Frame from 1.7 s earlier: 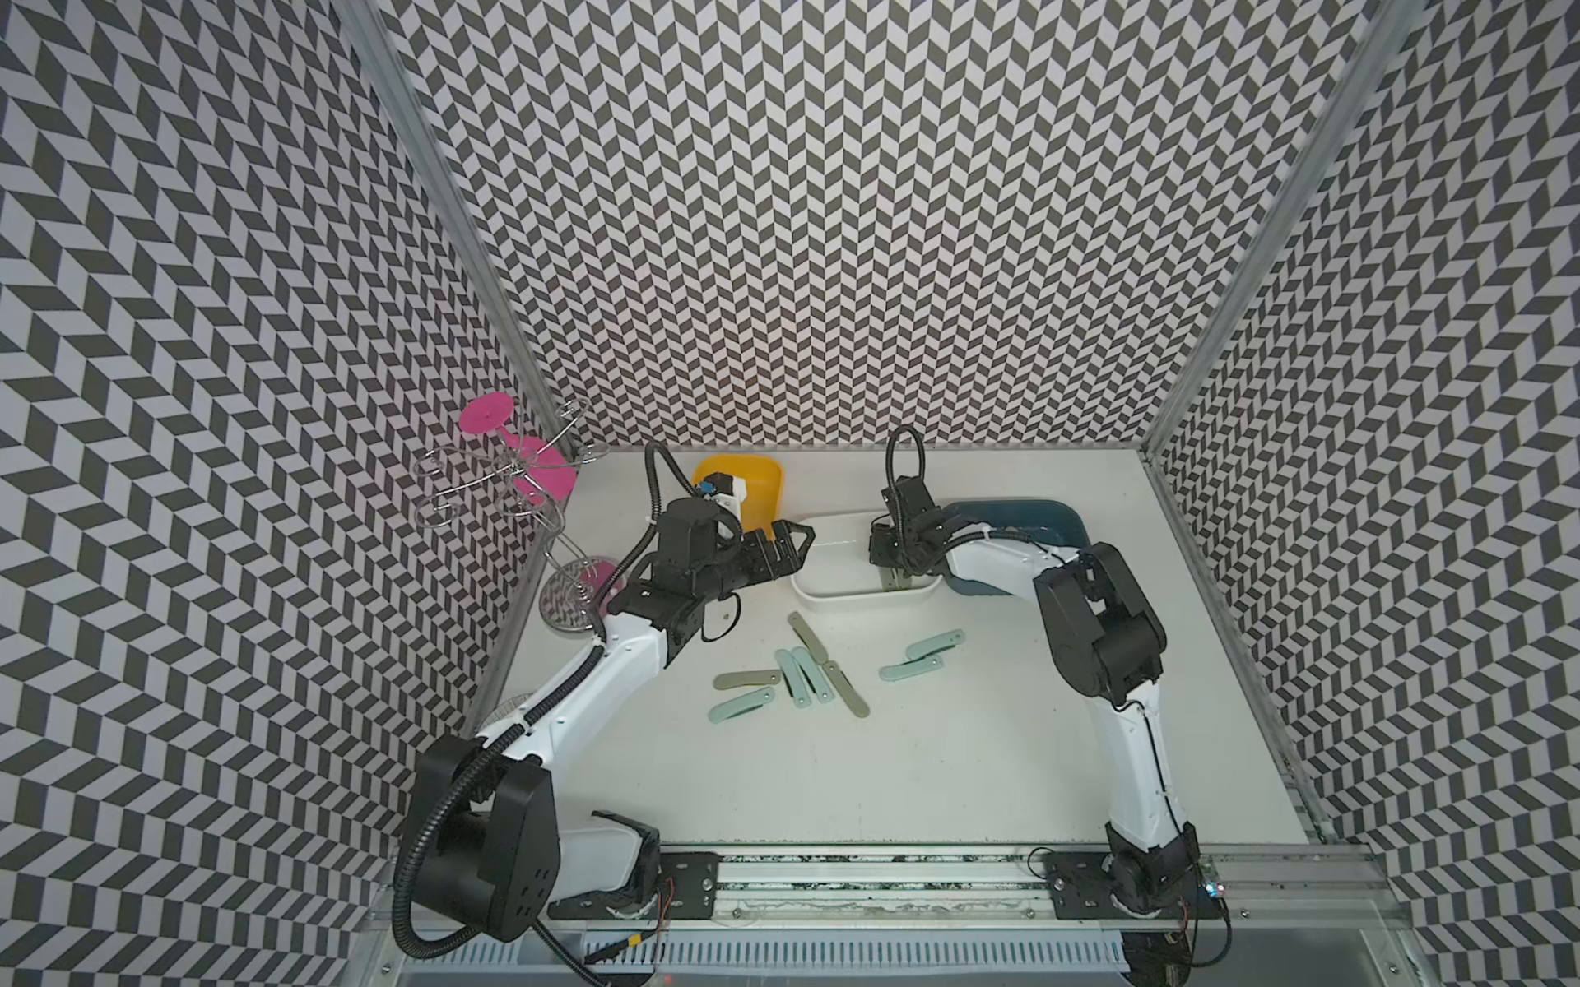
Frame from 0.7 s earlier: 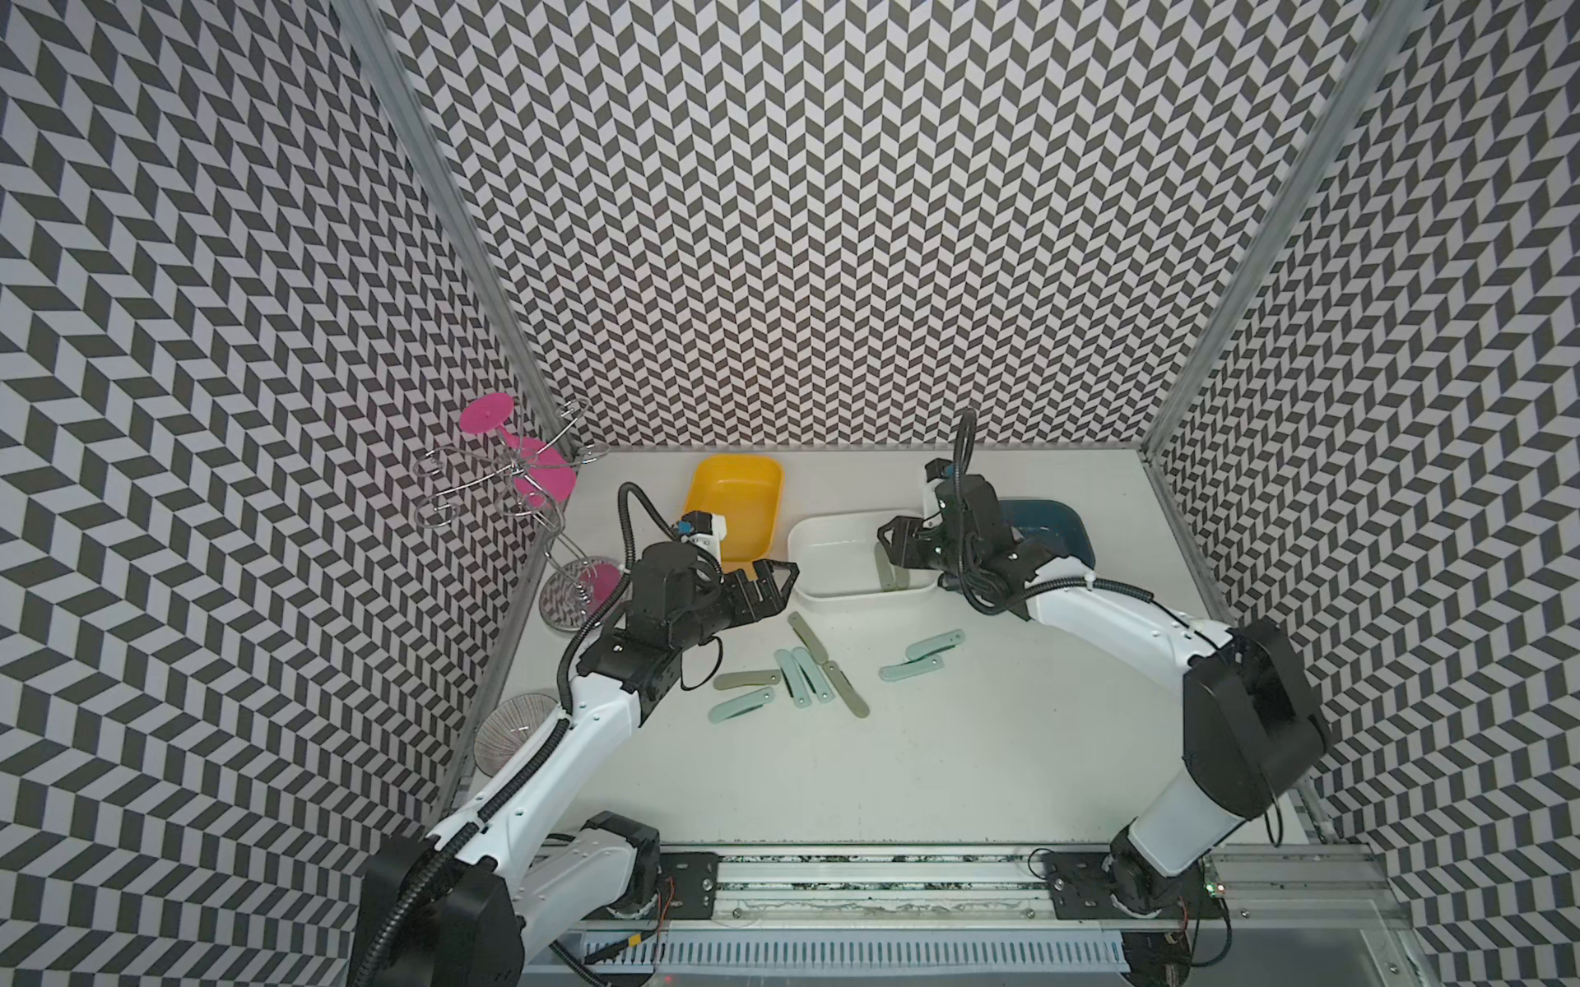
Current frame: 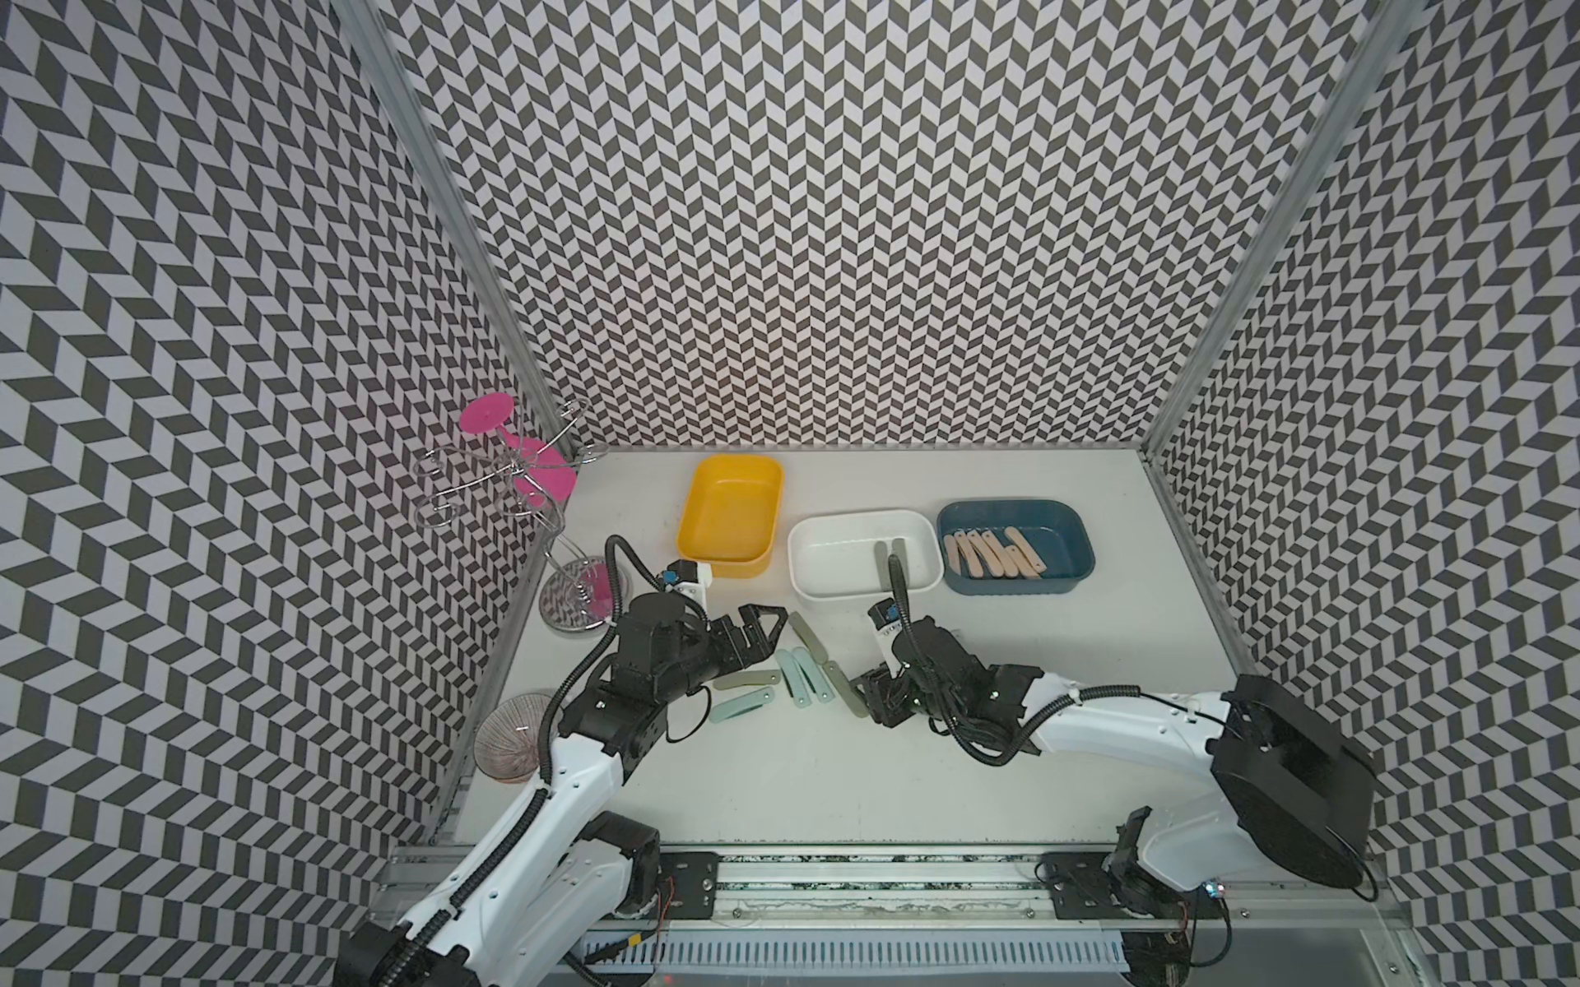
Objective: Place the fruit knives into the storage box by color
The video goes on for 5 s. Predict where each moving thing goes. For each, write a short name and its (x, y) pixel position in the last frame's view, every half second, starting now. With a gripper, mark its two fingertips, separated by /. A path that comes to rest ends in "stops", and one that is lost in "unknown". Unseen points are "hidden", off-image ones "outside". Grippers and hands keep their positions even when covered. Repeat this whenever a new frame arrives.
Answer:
olive green fruit knife: (847, 691) (847, 691) (846, 690) (842, 686) (849, 681) (870, 642) (899, 538) (839, 580) stops
left gripper: (787, 609)/(770, 654) (789, 611)/(772, 654) (791, 612)/(773, 654) (793, 612)/(776, 654) (796, 608)/(779, 650) (799, 587)/(784, 629) (810, 548)/(795, 587) (820, 531)/(805, 570) (809, 523)/(794, 562) stops
right gripper: (876, 718)/(854, 683) (865, 724)/(845, 690) (855, 725)/(836, 695) (850, 716)/(833, 694) (859, 707)/(844, 687) (882, 665)/(869, 645) (906, 560)/(894, 540) (857, 572)/(847, 543) (841, 563)/(830, 534) (846, 572)/(832, 550) (845, 570)/(823, 548)

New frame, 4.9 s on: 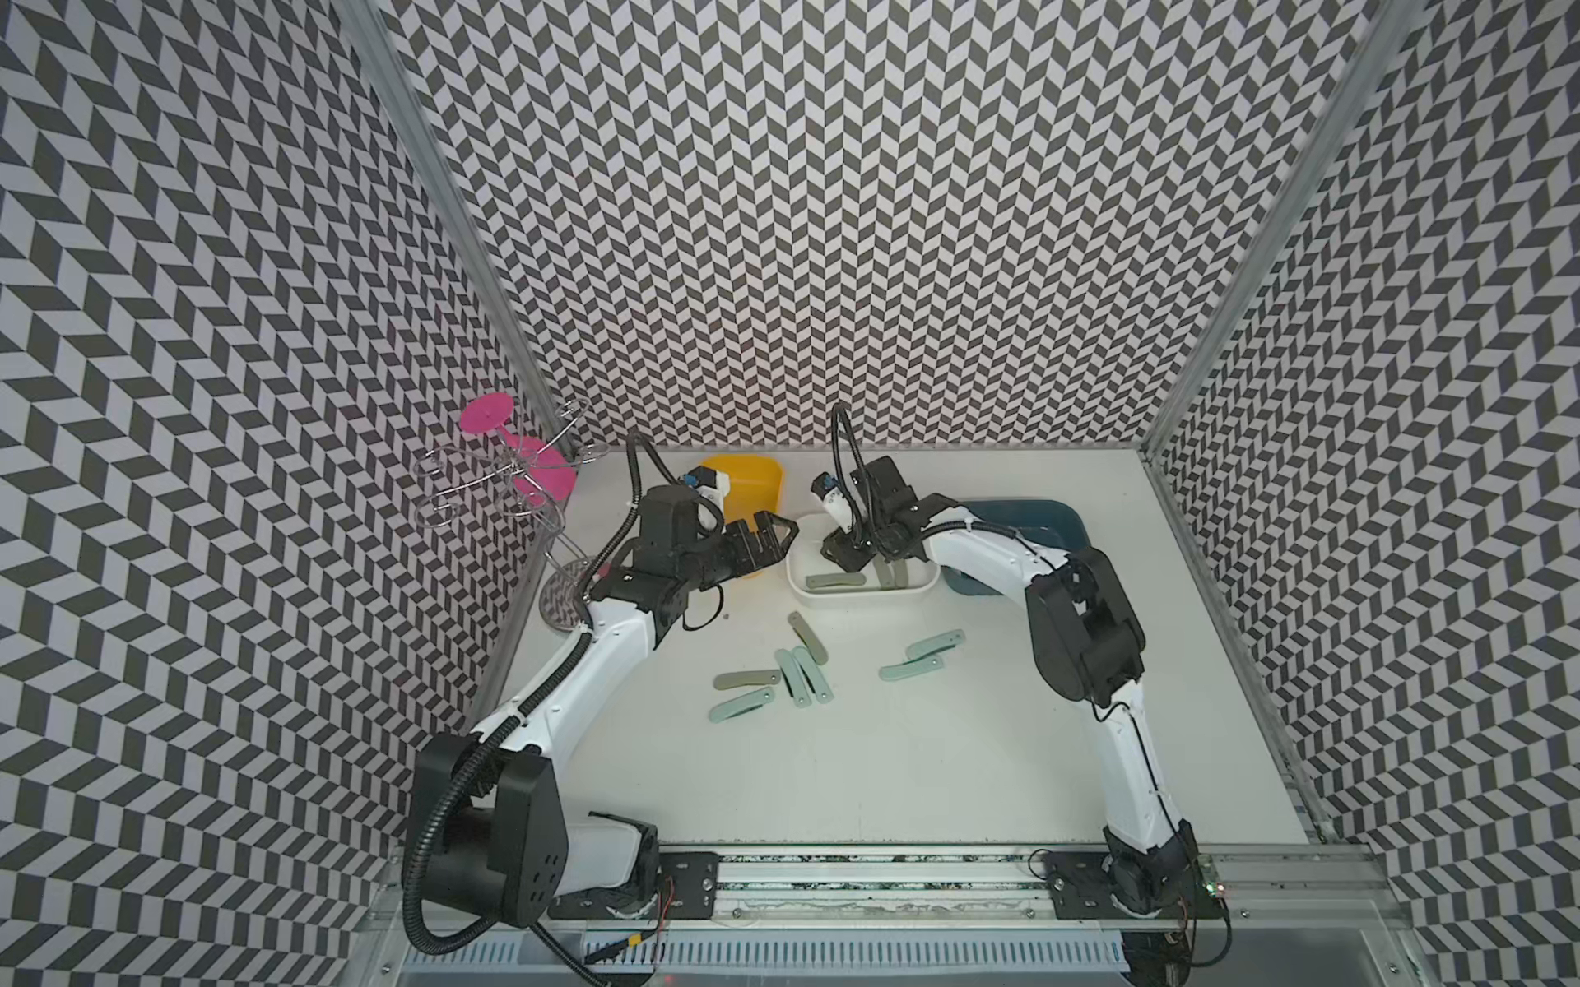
left gripper: (797, 526)/(783, 560) (796, 525)/(781, 558) (794, 524)/(779, 557) (793, 523)/(778, 555) (787, 544)/(775, 572) (782, 564)/(771, 588) (780, 584)/(770, 603) (781, 602)/(768, 619) (782, 613)/(767, 628) (780, 619)/(765, 635) (778, 624)/(764, 641)

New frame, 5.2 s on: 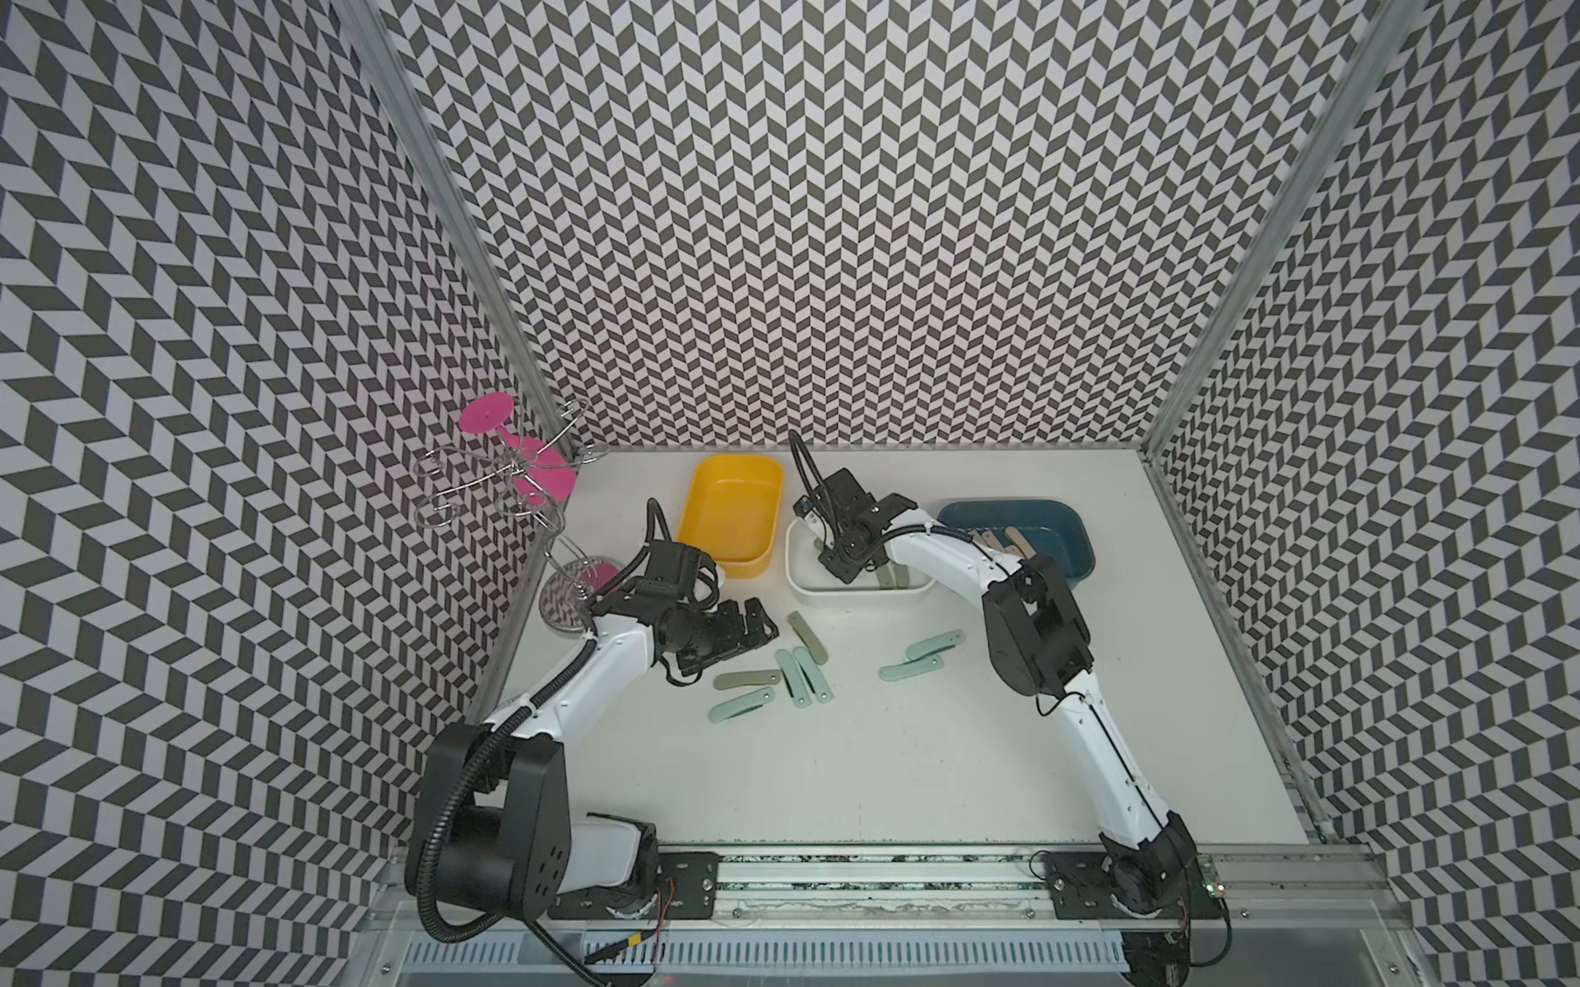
right gripper: (839, 580)/(822, 560) (845, 580)/(830, 559) (850, 579)/(838, 557) (853, 578)/(843, 555) (856, 576)/(847, 553) (854, 559)/(847, 535) (847, 549)/(839, 524) (837, 564)/(830, 539) stops

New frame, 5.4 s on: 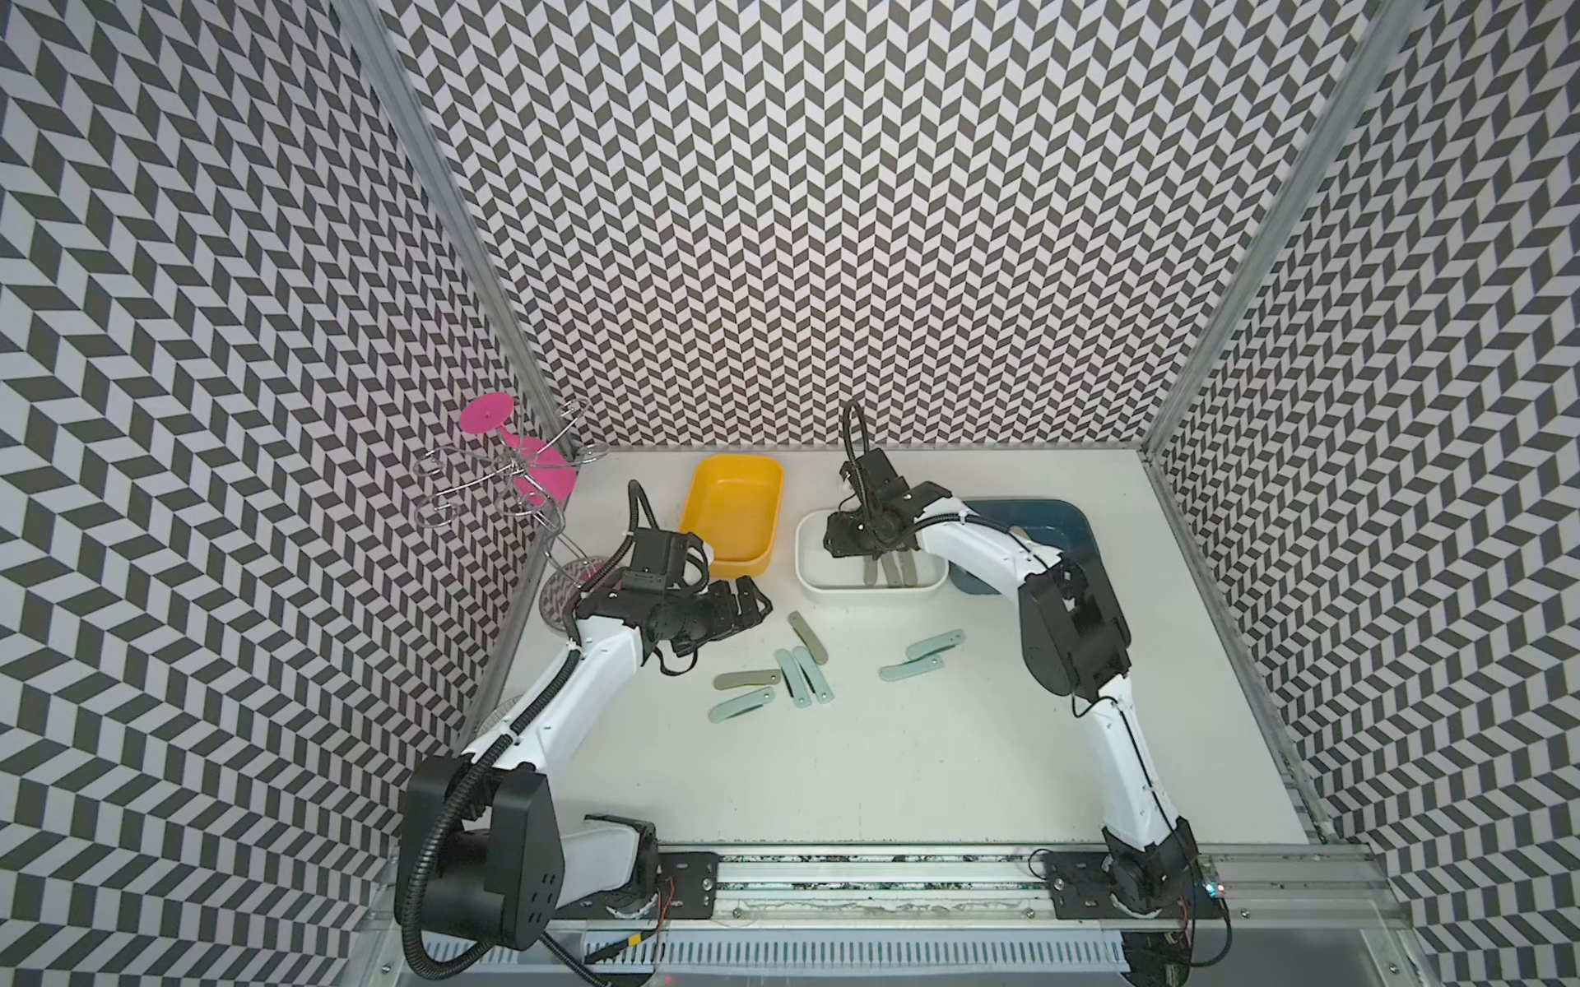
left gripper: (770, 602)/(758, 624) (767, 587)/(756, 615) (761, 572)/(749, 611) (754, 566)/(743, 614) (754, 562)/(743, 611) (756, 559)/(743, 608) stops
right gripper: (832, 555)/(825, 531) (853, 582)/(837, 552) (863, 647)/(841, 612) (859, 686)/(836, 650) (848, 707)/(830, 672) (834, 697)/(816, 663) (820, 686)/(802, 651) (821, 687)/(803, 652) (826, 691)/(807, 654) (821, 690)/(802, 655) (808, 678)/(791, 649)

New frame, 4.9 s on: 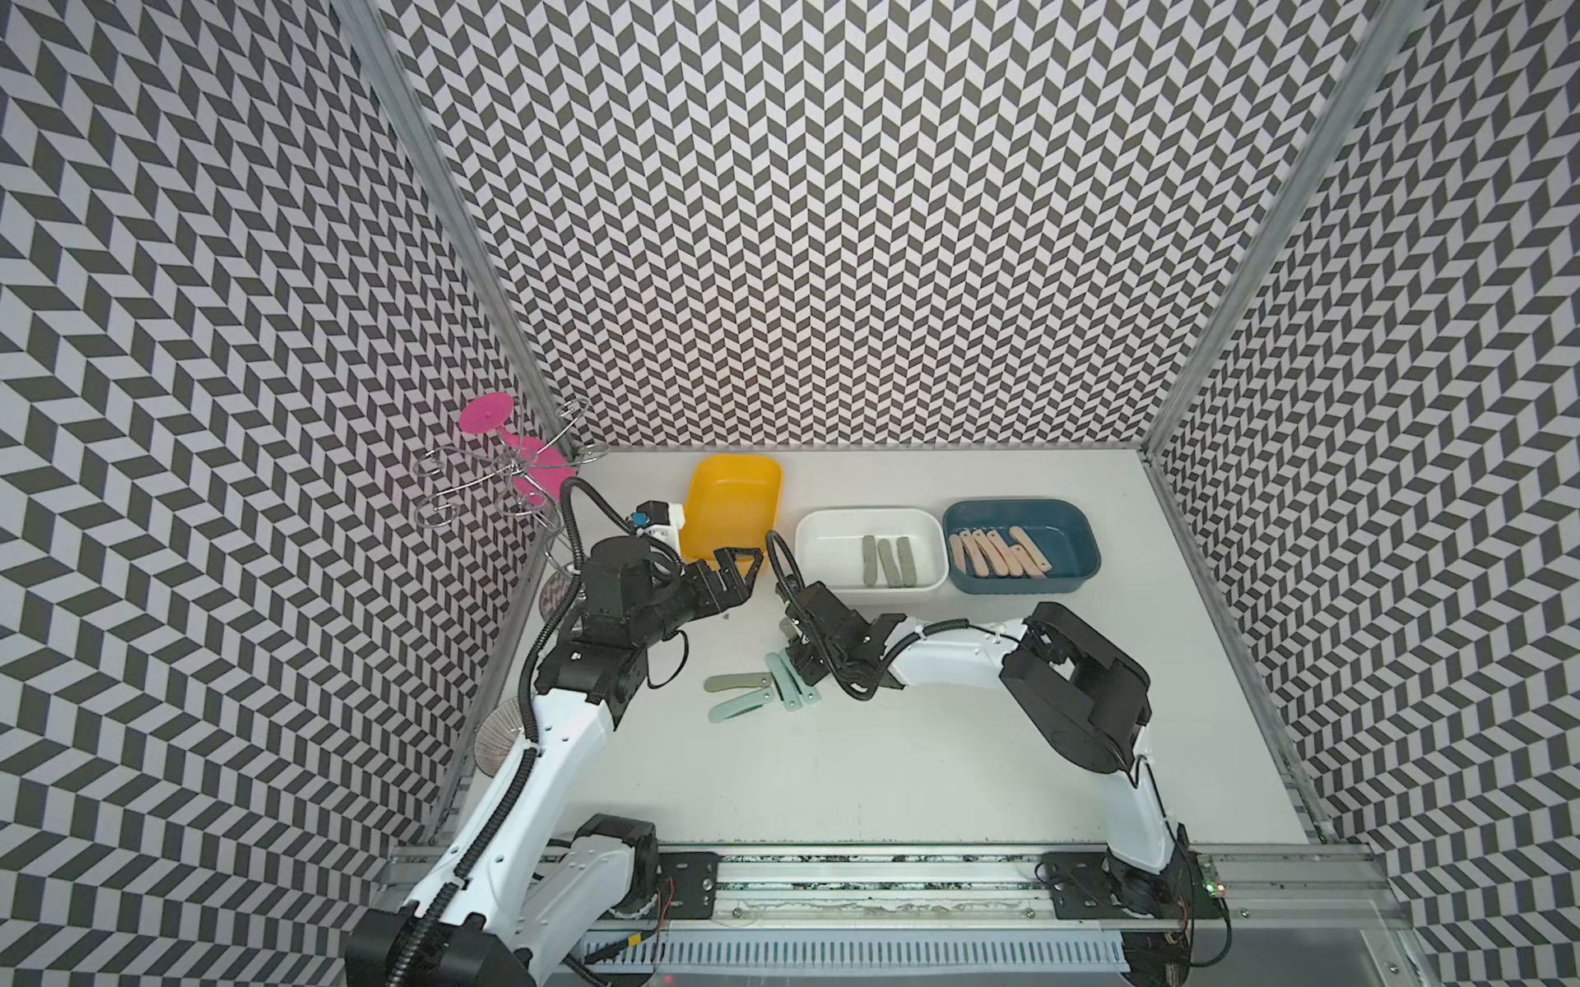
olive green fruit knife: (800, 642) (802, 642) (805, 594) (818, 556) (832, 556) (846, 557) stops
left gripper: (760, 550)/(748, 600) (760, 550)/(748, 597) (762, 537)/(749, 586) (763, 524)/(752, 570) (768, 522)/(756, 565) (774, 519)/(759, 559) (775, 518)/(760, 558) (774, 519)/(759, 559) (769, 530)/(755, 571) (772, 544)/(760, 585) (831, 513)/(820, 548)
right gripper: (807, 679)/(790, 649) (812, 676)/(797, 649) (816, 628)/(802, 601) (827, 589)/(816, 561) (834, 581)/(826, 556) (840, 572)/(837, 551) (841, 575)/(838, 550) (839, 564)/(836, 534) (839, 566)/(830, 535) (849, 595)/(835, 564) (909, 561)/(900, 533)

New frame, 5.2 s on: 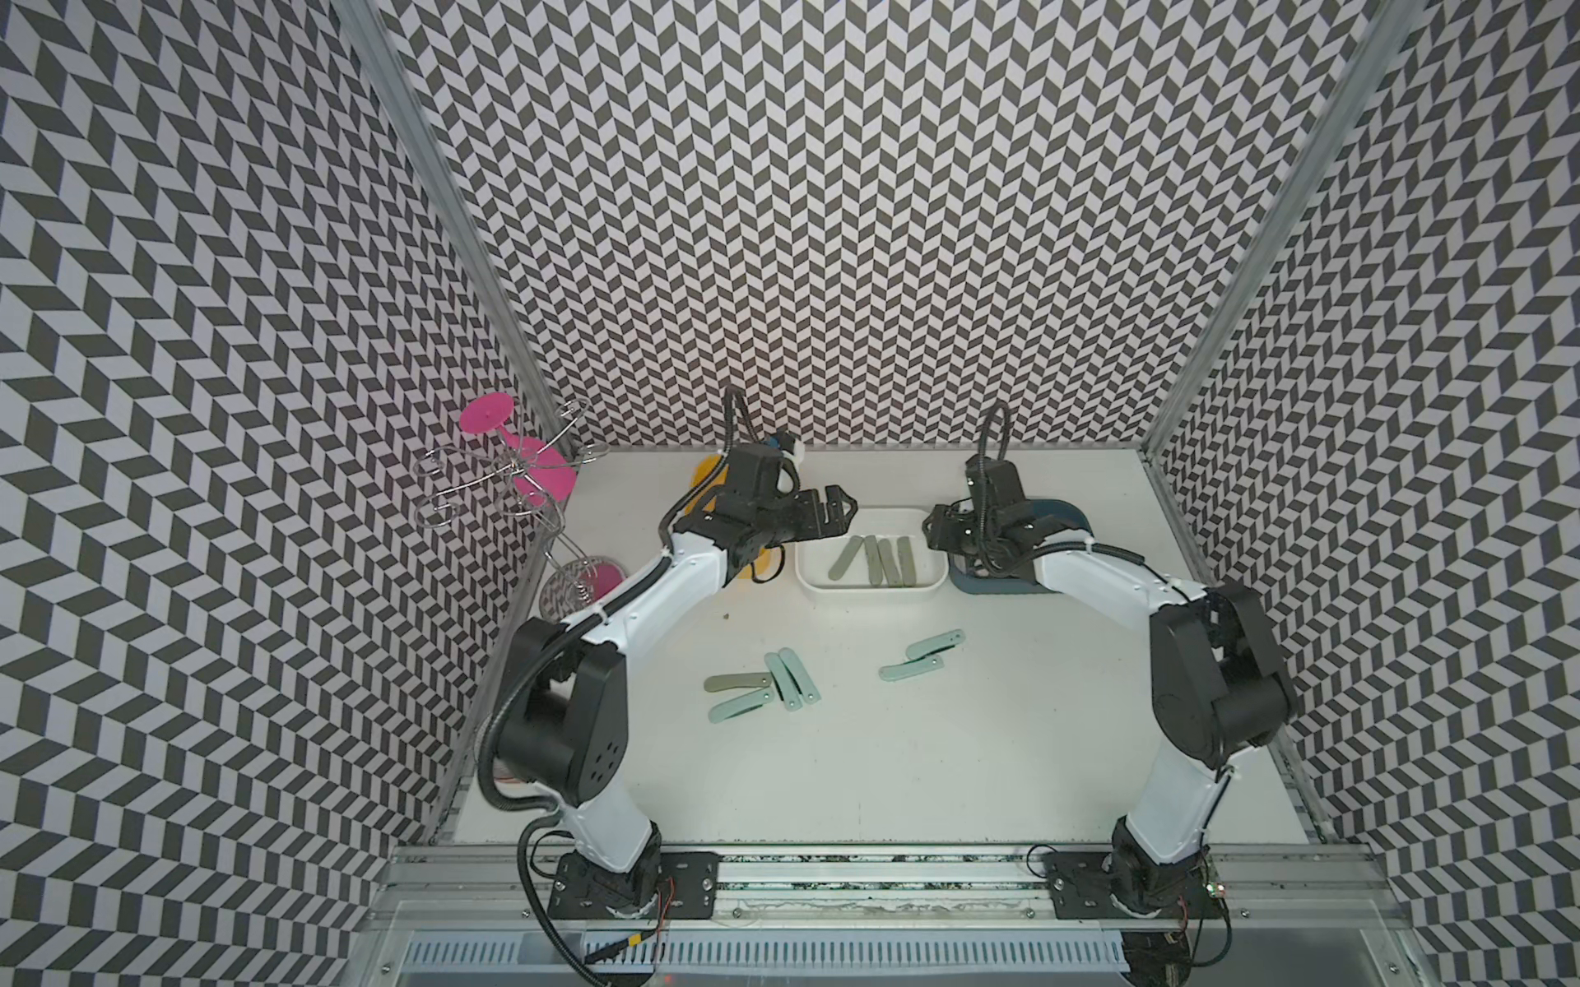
left gripper: (854, 501)/(844, 533) (884, 521)/(884, 555) (887, 524)/(887, 560) (894, 532)/(894, 567) (896, 528)/(897, 564) (869, 524)/(872, 566) (811, 587)/(820, 628) (781, 631)/(773, 674) (769, 648)/(746, 694) (758, 660)/(735, 703) (748, 664)/(733, 683)
right gripper: (933, 548)/(926, 521) (978, 563)/(975, 533) (978, 564)/(974, 534) (977, 568)/(972, 536) (975, 572)/(969, 539) (970, 583)/(958, 548) (939, 641)/(916, 607) (923, 672)/(898, 636) stops

